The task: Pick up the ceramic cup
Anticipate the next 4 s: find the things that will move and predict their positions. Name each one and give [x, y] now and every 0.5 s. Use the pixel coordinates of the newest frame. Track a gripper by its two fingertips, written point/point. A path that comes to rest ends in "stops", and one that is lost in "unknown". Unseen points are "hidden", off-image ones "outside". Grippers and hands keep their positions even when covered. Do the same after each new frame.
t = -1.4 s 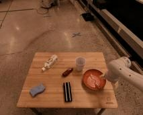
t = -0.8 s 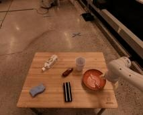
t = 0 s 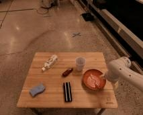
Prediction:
robot's right gripper: [113, 87]/[99, 77] [113, 87]/[99, 77] [110, 81]/[96, 72] [104, 76]/[89, 68] [97, 71]/[83, 65] [94, 68]/[81, 62] [92, 67]/[79, 61] [89, 68]/[79, 64] [84, 67]/[82, 66]

